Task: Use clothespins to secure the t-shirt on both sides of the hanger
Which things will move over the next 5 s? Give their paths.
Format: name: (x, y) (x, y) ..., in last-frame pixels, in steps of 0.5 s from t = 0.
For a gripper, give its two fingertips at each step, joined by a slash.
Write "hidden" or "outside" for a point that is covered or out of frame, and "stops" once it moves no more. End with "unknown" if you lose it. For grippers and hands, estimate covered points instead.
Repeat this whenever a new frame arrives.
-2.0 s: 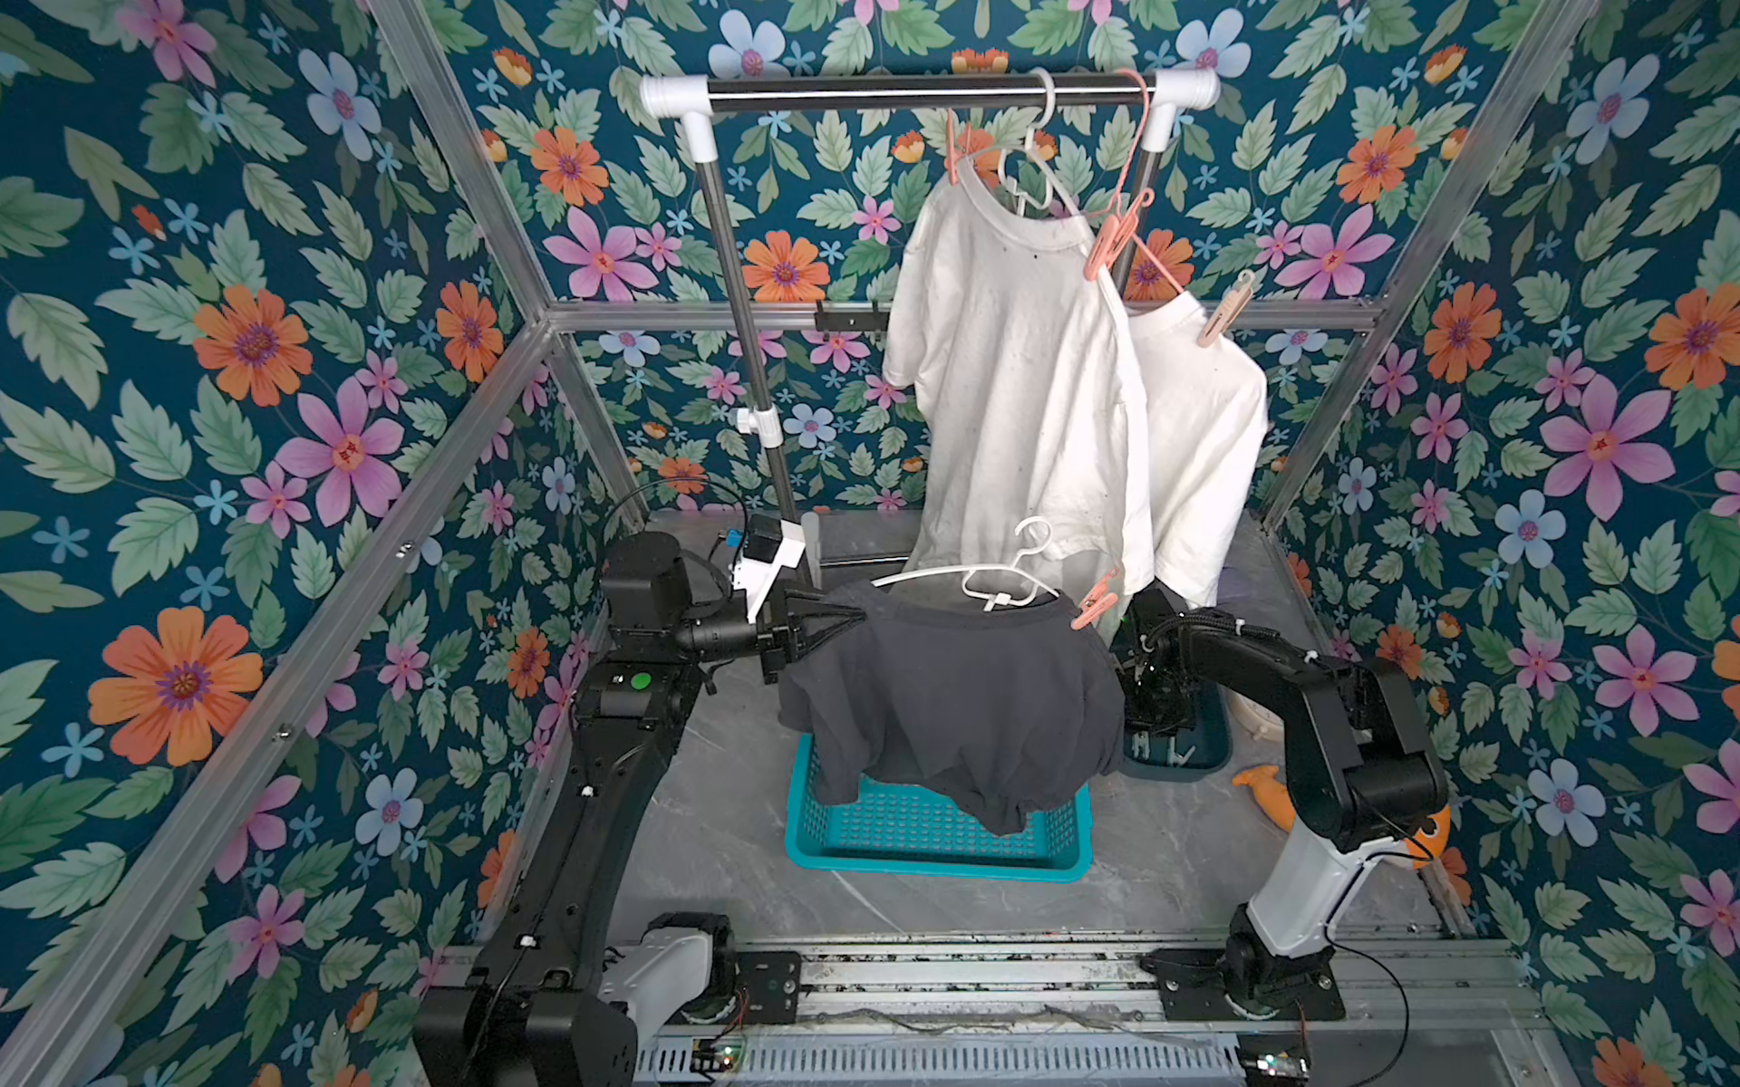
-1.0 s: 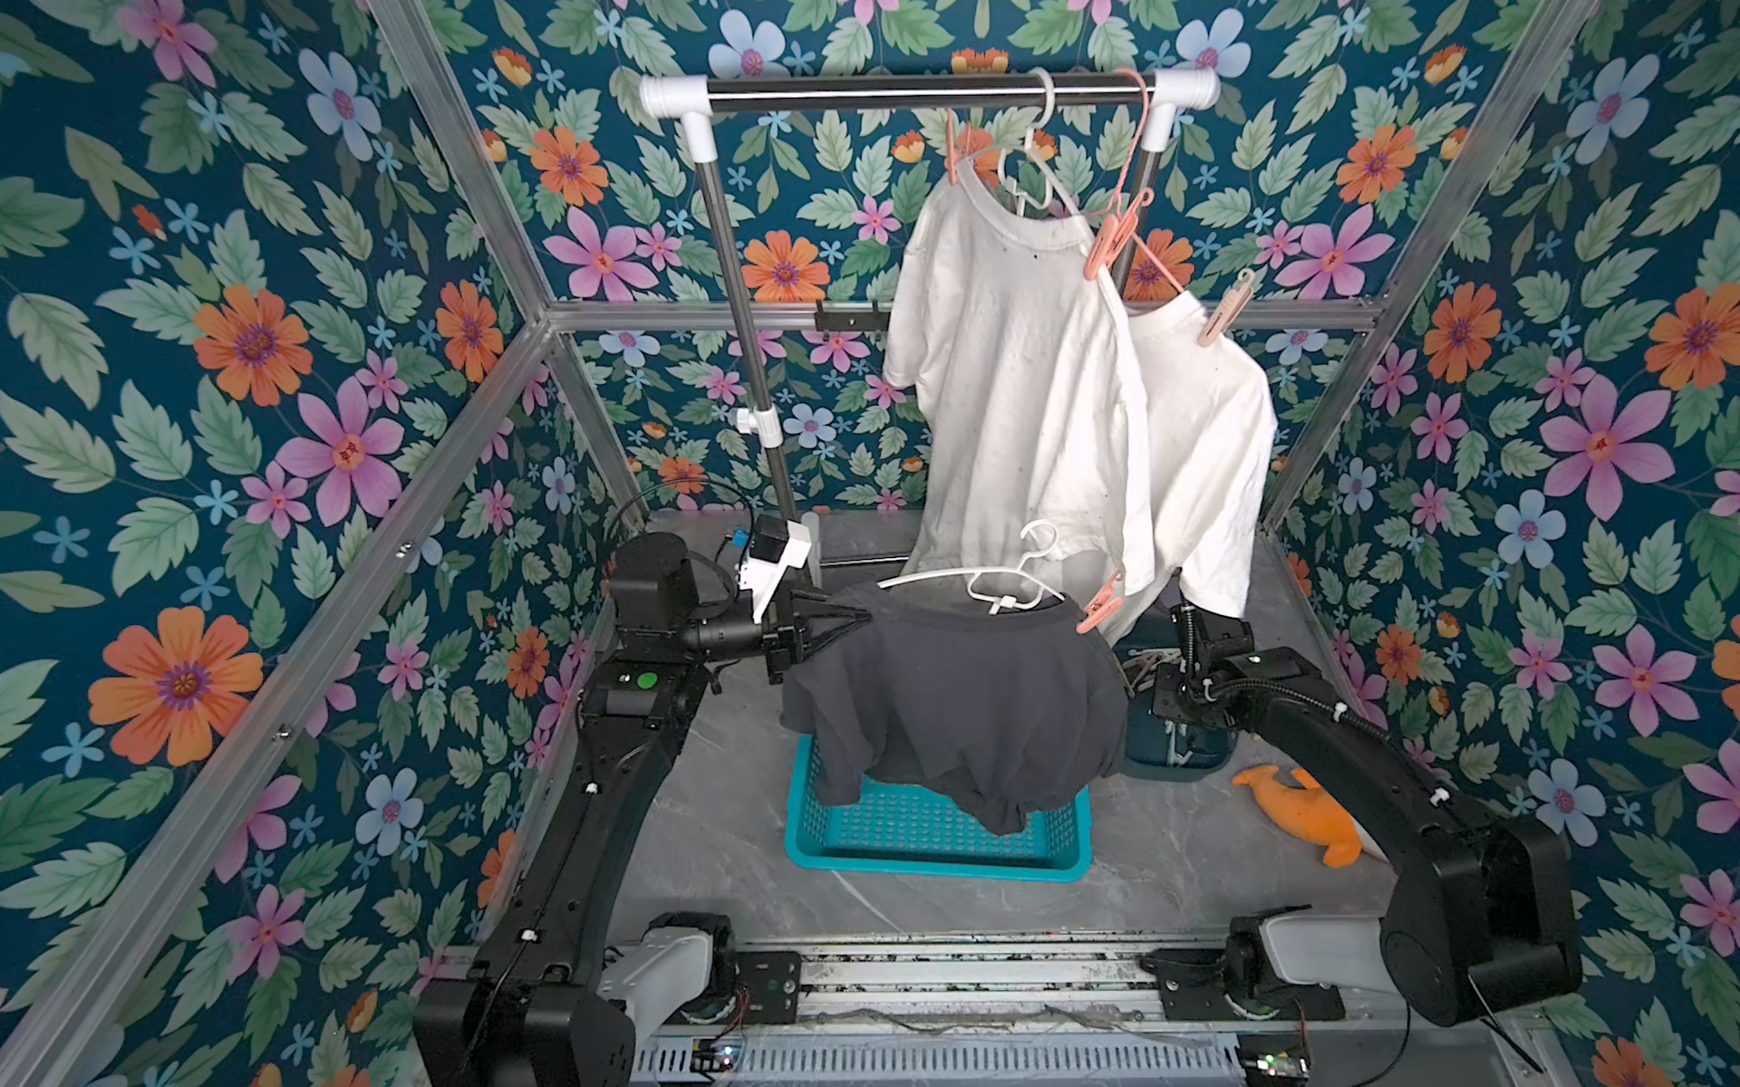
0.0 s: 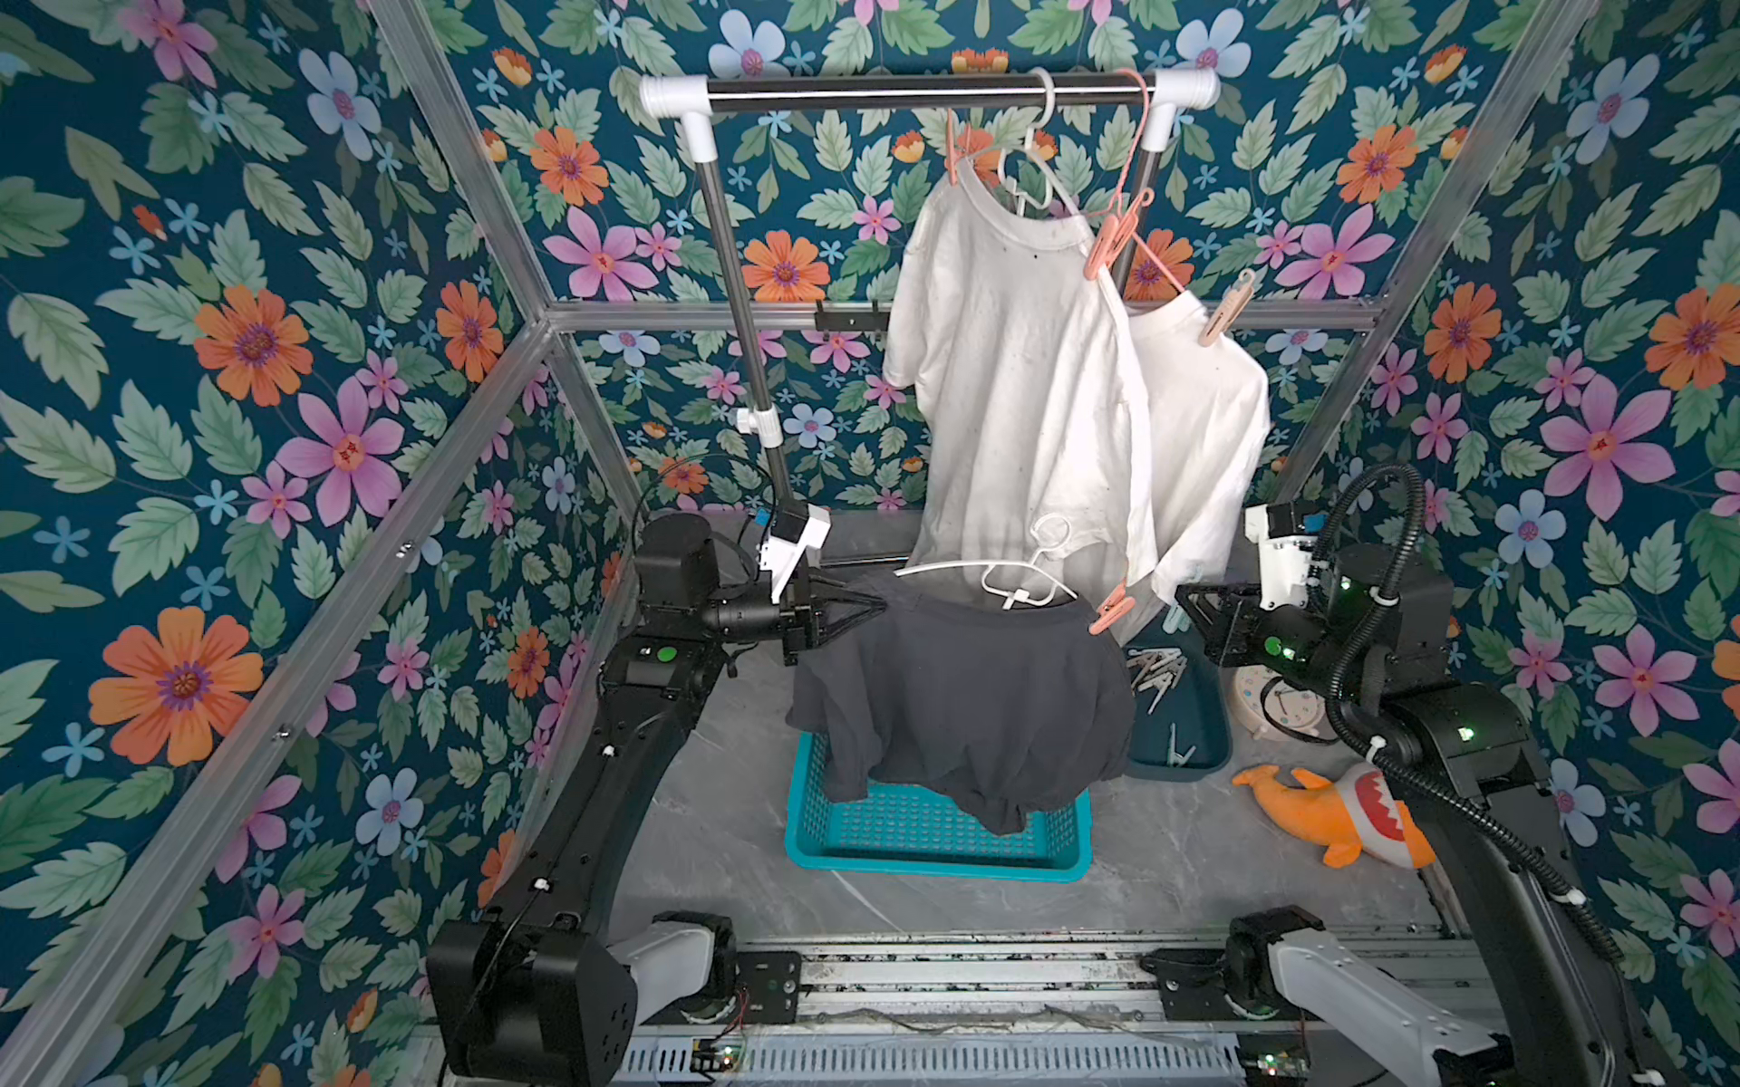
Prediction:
white plastic hanger: (1009, 573) (1020, 580) (1029, 585) (1042, 590) (1047, 596) (1046, 601) (1044, 602) (1040, 602) (1028, 592) (1007, 572) (995, 565)
mint green clothespin: (1172, 609) (1108, 568) (1033, 532) (956, 528) (913, 536) (913, 561) (913, 566) (912, 571) (898, 568) (865, 551) (845, 545)
salmon pink clothespin: (1112, 614) (1127, 627) (1141, 637) (1156, 645) (1158, 650) (1155, 652) (1151, 654) (1146, 654) (1134, 642) (1117, 614) (1111, 610)
robot's left gripper: (883, 599)/(883, 602) (895, 601)/(895, 604) (909, 602)/(910, 605) (923, 600)/(923, 603) (924, 604)/(924, 607) (924, 606)/(924, 610) (923, 608)/(923, 612) (921, 611)/(922, 614) (907, 607)/(908, 610) (878, 589)/(878, 592) (862, 585)/(862, 589)
robot's right gripper: (1179, 591)/(1189, 591) (1124, 576)/(1130, 571) (1025, 523)/(1028, 516) (951, 522)/(954, 514) (904, 534)/(906, 527) (909, 555)/(911, 548) (911, 564)/(914, 557) (911, 580)/(926, 544) (977, 595)/(1003, 542) (1070, 636)/(1107, 592) (1107, 689)/(1142, 648)

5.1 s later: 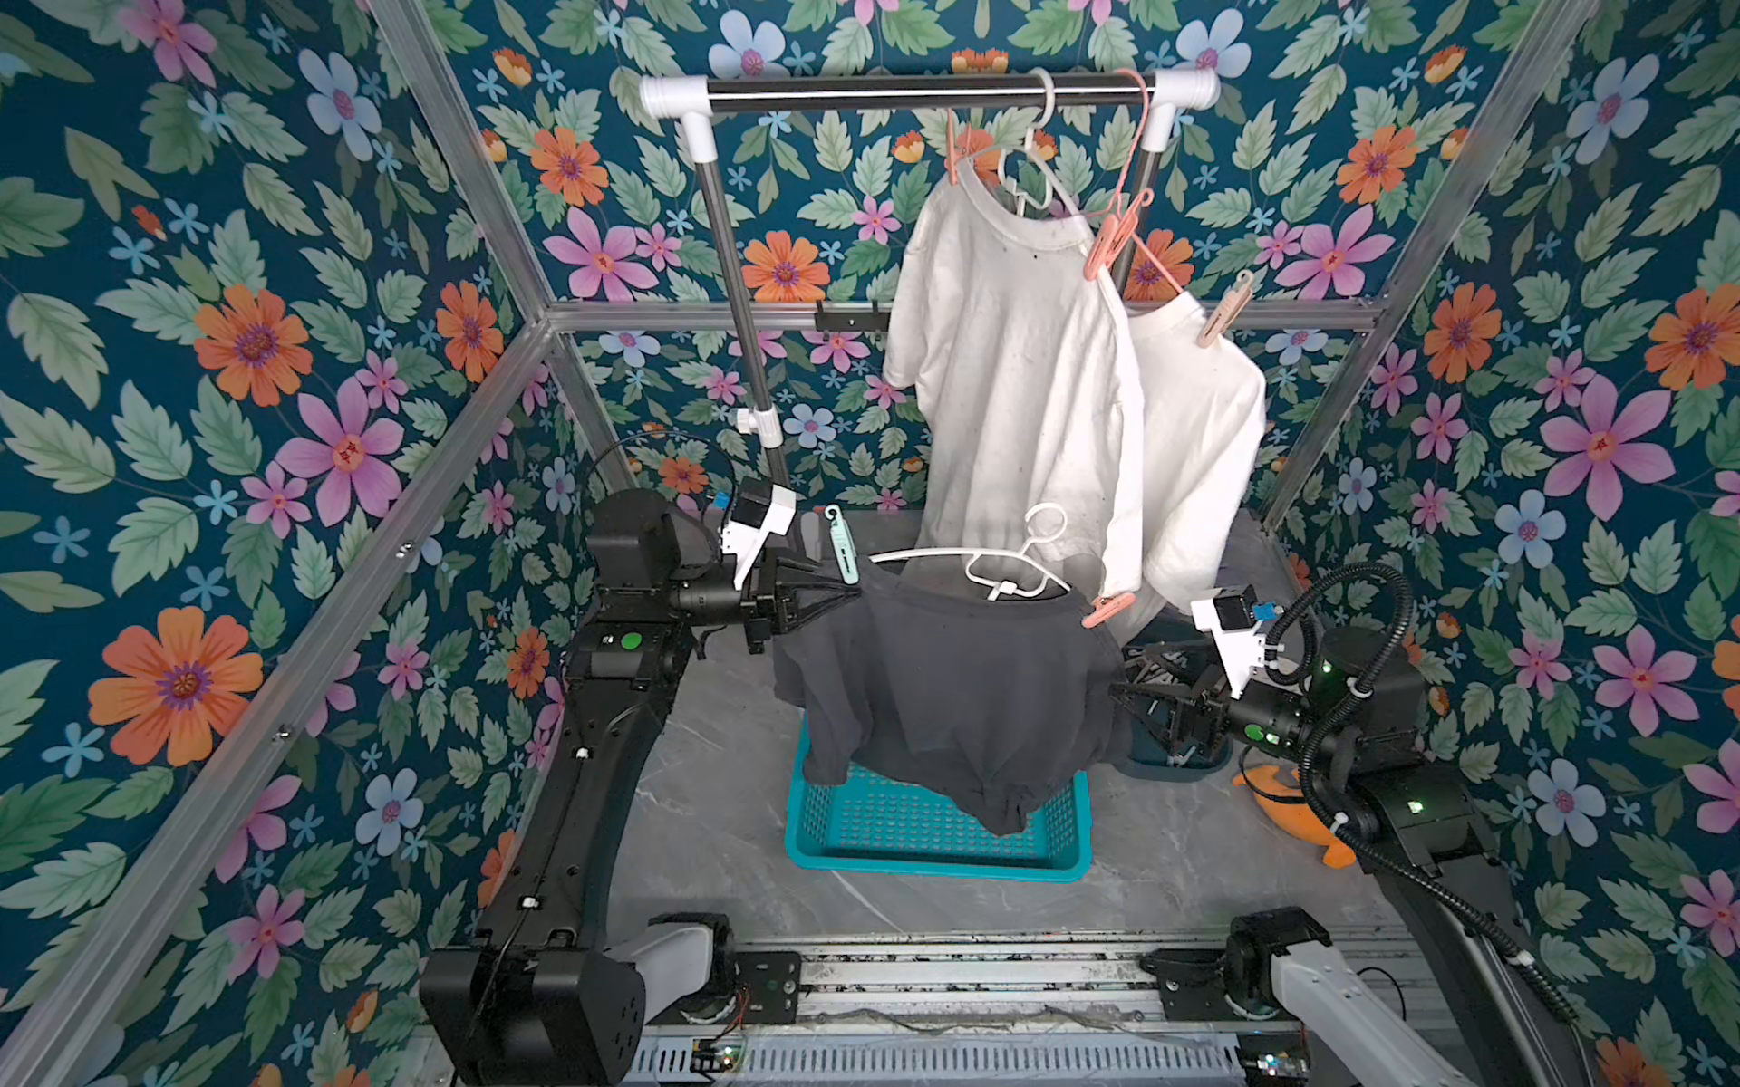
dark gray t-shirt: (954, 685) (956, 678) (957, 671) (957, 669) (957, 669) (955, 681) (950, 687) (950, 684) (955, 673) (952, 641) (952, 570)
white plastic hanger: (992, 563) (994, 553) (995, 543) (994, 540) (990, 535) (982, 550) (971, 558) (957, 548) (948, 530) (941, 479) (946, 358)
mint green clothespin: (840, 543) (840, 531) (840, 519) (840, 516) (837, 514) (835, 533) (824, 546) (804, 541) (800, 515) (806, 463) (825, 348)
salmon pink clothespin: (1109, 609) (1112, 602) (1115, 595) (1115, 593) (1115, 595) (1103, 610) (1094, 620) (1090, 607) (1087, 582) (1077, 534) (1068, 418)
robot's left gripper: (859, 583)/(859, 587) (857, 562)/(857, 566) (857, 560)/(857, 564) (857, 556)/(857, 560) (857, 557)/(857, 561) (856, 574)/(857, 577) (854, 587)/(855, 591) (833, 570)/(845, 595) (812, 555)/(846, 607) (781, 544)/(830, 588) (773, 545)/(826, 584)
robot's right gripper: (1111, 688)/(1144, 652) (1102, 656)/(1125, 619) (1095, 636)/(1102, 605) (1084, 629)/(1084, 613) (1082, 627)/(1082, 624) (1072, 643)/(1073, 640) (1063, 657)/(1064, 654) (1066, 643)/(1067, 639) (1070, 617)/(1071, 614) (1050, 587)/(1052, 584) (1041, 479)/(1044, 477)

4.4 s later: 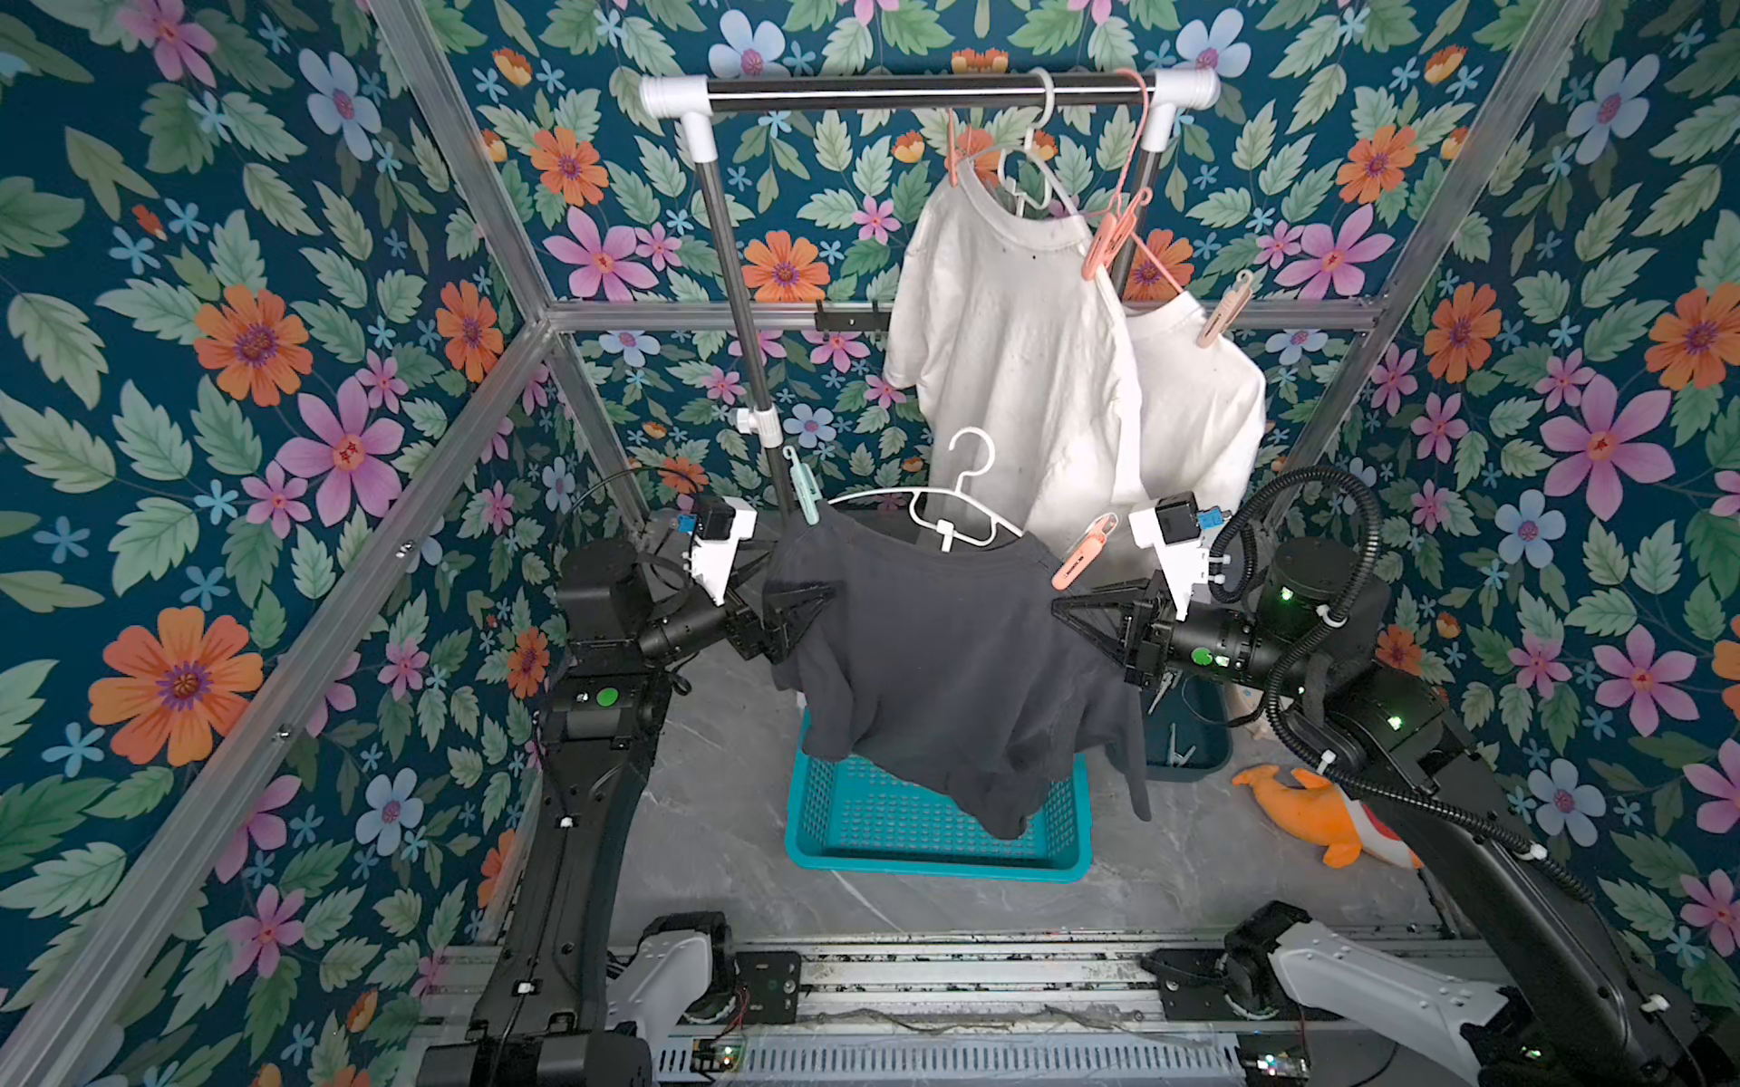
dark gray t-shirt: (952, 655) (952, 584) (952, 514) (937, 497) (923, 469) (923, 440) (930, 420) (934, 404) (923, 403) (904, 410) (899, 420)
white plastic hanger: (941, 503) (945, 382) (949, 261) (930, 235) (925, 196) (935, 169) (943, 161) (947, 155) (930, 157) (887, 166) (879, 170)
mint green clothespin: (802, 486) (821, 371) (840, 255) (827, 226) (821, 178) (834, 146) (856, 136) (869, 128) (843, 130) (804, 143) (830, 154)
salmon pink clothespin: (1079, 557) (1070, 442) (1060, 326) (1027, 295) (1020, 265) (1022, 249) (1013, 244) (1004, 241) (988, 249) (955, 257) (929, 250)
robot's right gripper: (1055, 602)/(1057, 599) (1039, 507)/(1043, 504) (1037, 378)/(1042, 377) (1011, 327)/(1016, 325) (998, 317)/(1004, 314) (1014, 264)/(1020, 261) (1002, 258)/(1008, 256) (992, 282)/(998, 281) (970, 292)/(975, 290) (934, 302)/(939, 300) (908, 318)/(937, 304)

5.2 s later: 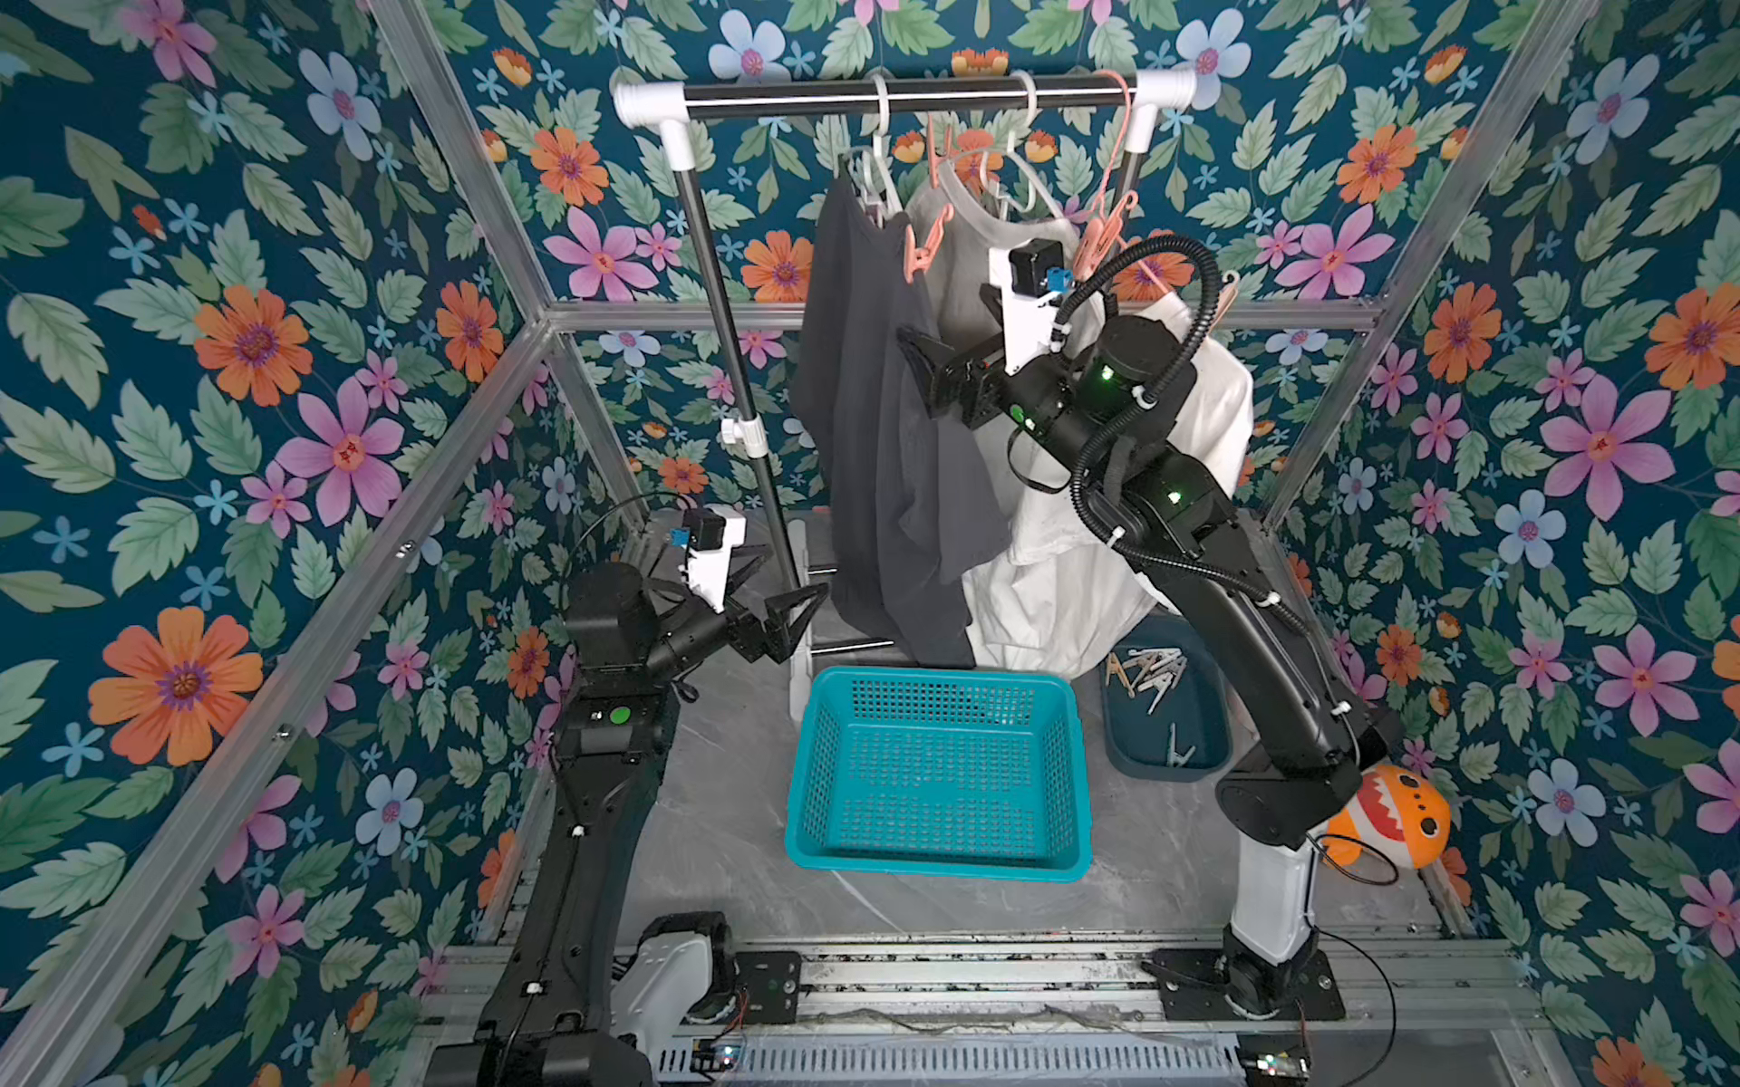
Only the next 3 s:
robot's left gripper: (774, 549)/(826, 587) (739, 565)/(803, 588) (686, 620)/(752, 622) (678, 641)/(743, 642) (686, 682)/(750, 677) (691, 656)/(757, 650) (688, 657)/(753, 651)
robot's right gripper: (901, 334)/(980, 292) (1004, 464)/(1083, 418) (1124, 601)/(1207, 582) (1204, 669)/(1282, 685) (1178, 673)/(1247, 685) stops

